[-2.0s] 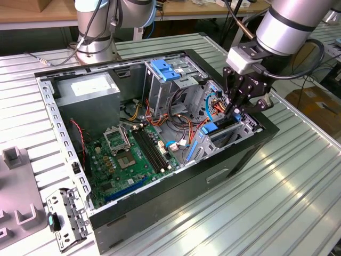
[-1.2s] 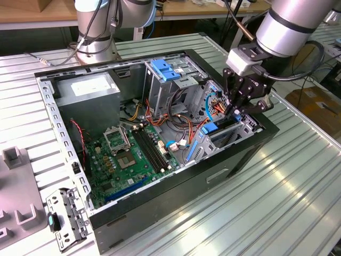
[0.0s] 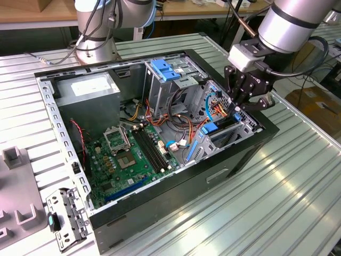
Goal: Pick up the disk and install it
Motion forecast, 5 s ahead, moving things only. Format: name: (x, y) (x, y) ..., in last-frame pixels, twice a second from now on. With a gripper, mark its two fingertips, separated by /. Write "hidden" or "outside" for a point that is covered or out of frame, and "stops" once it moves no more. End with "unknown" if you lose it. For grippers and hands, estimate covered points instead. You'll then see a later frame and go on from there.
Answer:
gripper: (231, 111)/(233, 113) (232, 112)/(232, 112) (232, 112)/(232, 112) (232, 112)/(232, 112) (230, 112)/(230, 112) (228, 113)/(228, 113) (228, 112)/(228, 112) (233, 104)/(233, 105) (235, 100)/(236, 100) (232, 96)/(232, 97) (228, 93)/(229, 93)

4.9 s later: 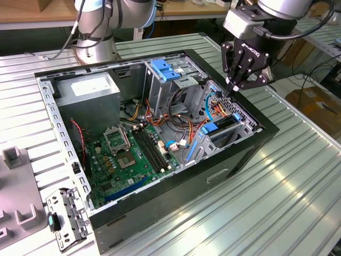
gripper: (229, 93)/(229, 94) (226, 91)/(226, 91) (222, 89)/(222, 89) (219, 87)/(220, 87) (220, 89)/(221, 89) (219, 90)/(222, 92) (219, 92)/(221, 94) (219, 96)/(221, 98) stops

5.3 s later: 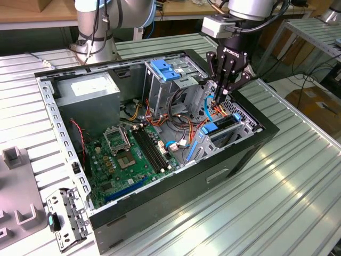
gripper: (219, 98)/(221, 100) (219, 98)/(221, 100) (218, 99)/(219, 101) (218, 100)/(219, 101) (218, 100)/(220, 102) (218, 101)/(220, 102) (221, 104)/(223, 105) (223, 106)/(225, 108) (224, 108)/(226, 110) (226, 112)/(227, 114) (225, 112)/(227, 114)

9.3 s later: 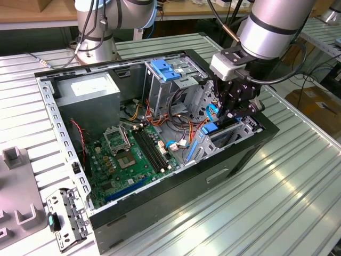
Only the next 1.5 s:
gripper: (223, 116)/(225, 118) (223, 113)/(227, 118) (225, 111)/(228, 115) (225, 109)/(229, 114)

